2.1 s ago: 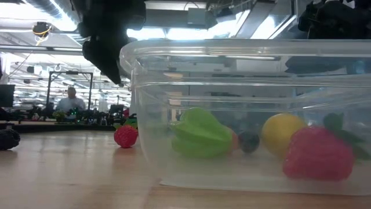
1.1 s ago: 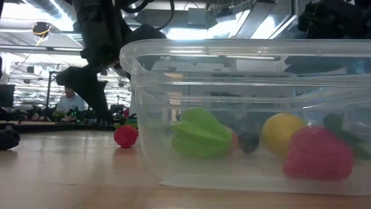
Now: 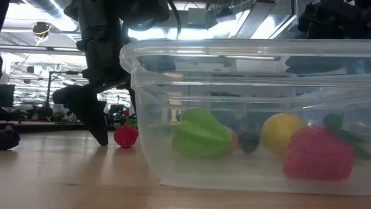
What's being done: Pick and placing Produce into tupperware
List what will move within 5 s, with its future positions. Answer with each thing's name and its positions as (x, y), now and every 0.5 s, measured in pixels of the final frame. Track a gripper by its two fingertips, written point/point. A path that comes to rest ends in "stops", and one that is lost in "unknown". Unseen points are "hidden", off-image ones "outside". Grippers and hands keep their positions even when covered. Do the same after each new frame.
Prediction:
small red strawberry: (126, 135) (125, 135) (119, 135) (113, 135) (147, 88) (180, 41) (200, 41) (217, 52) (220, 60) (265, 145) (262, 145)
large pink-red strawberry: (322, 152) (322, 152) (322, 152) (322, 152) (322, 152) (322, 152) (322, 152) (322, 152) (322, 152) (329, 153) (325, 152)
robot's left gripper: (104, 148)/(145, 139) (105, 146)/(137, 140) (105, 146)/(130, 142) (105, 146)/(124, 143) (109, 140)/(126, 136) (168, 70)/(182, 55) (208, 57)/(220, 36) (238, 58)/(251, 33) (223, 76)/(236, 54) (223, 76)/(236, 55) (197, 89)/(204, 67)

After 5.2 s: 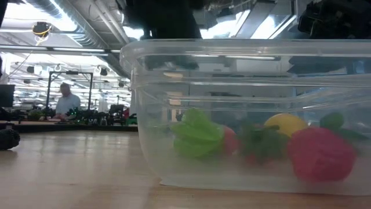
robot's left gripper: (196, 68)/(200, 46) (173, 39)/(173, 18) (154, 50)/(147, 29) (137, 59)/(125, 31) (106, 63)/(89, 35) (106, 66)/(93, 45) (49, 96)/(30, 80) (19, 129)/outside (19, 147)/outside (19, 147)/outside (19, 147)/outside
robot's right gripper: (293, 66)/(290, 76) (292, 66)/(290, 76) (291, 66)/(291, 77) (291, 67)/(290, 77) (283, 67)/(285, 76) (282, 66)/(285, 75) (282, 67)/(285, 75) (283, 68)/(285, 75) stops

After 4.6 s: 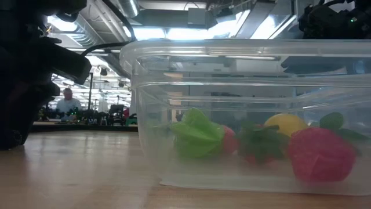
dark blackberry: (9, 139) (11, 139) (13, 138) (23, 134) (34, 128) hidden hidden hidden (208, 105) hidden hidden
robot's left gripper: (18, 147)/outside (19, 147)/outside (16, 149)/(6, 151) (16, 149)/(7, 150) (95, 104)/(94, 100) (194, 39)/(197, 28) (218, 68)/(222, 58) (210, 111)/(215, 102) (220, 100)/(226, 85) outside (180, 5)/outside
robot's right gripper: (284, 70)/(286, 76) (284, 70)/(286, 76) (284, 70)/(286, 76) (284, 70)/(286, 76) (284, 69)/(286, 76) (285, 69)/(286, 76) (286, 71)/(287, 78) (286, 71)/(287, 78) (286, 71)/(287, 78) (274, 46)/(275, 58) (247, 3)/(249, 14)

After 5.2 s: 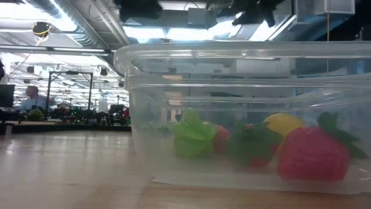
robot's left gripper: (160, 16)/(163, 10) (136, 39)/(137, 33) (133, 42)/(134, 36) (120, 56)/(121, 51) (114, 71)/(115, 66) stops
robot's right gripper: (228, 16)/(233, 24) (211, 60)/(220, 65) (206, 98)/(216, 100) (206, 101)/(216, 104) (208, 110)/(219, 113) (205, 122)/(215, 124) (204, 130)/(214, 132) (205, 132)/(216, 133) (205, 138)/(216, 139) (209, 139)/(215, 140) (210, 140)/(213, 140)

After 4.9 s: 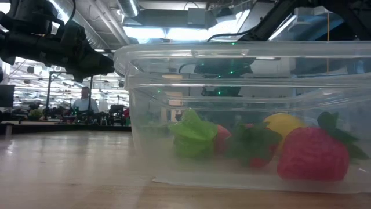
robot's right gripper: (210, 140)/(213, 140) (210, 136)/(212, 136) (200, 73)/(201, 74) outside (231, 11)/(229, 14) (219, 69)/(215, 71) (213, 123)/(207, 123) (224, 121)/(215, 122) (206, 50)/(195, 53) (204, 38)/(204, 44) (199, 61)/(205, 64)

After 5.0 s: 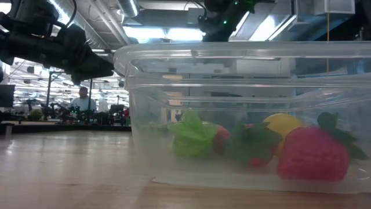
robot's right gripper: (199, 61)/(205, 64) (198, 90)/(208, 87) (194, 89)/(201, 88) (198, 92)/(205, 91) (198, 112)/(209, 113) (201, 123)/(211, 122) (209, 126)/(213, 125) (210, 126)/(209, 123) (210, 126)/(209, 123) (209, 125)/(208, 123) (209, 135)/(208, 131)

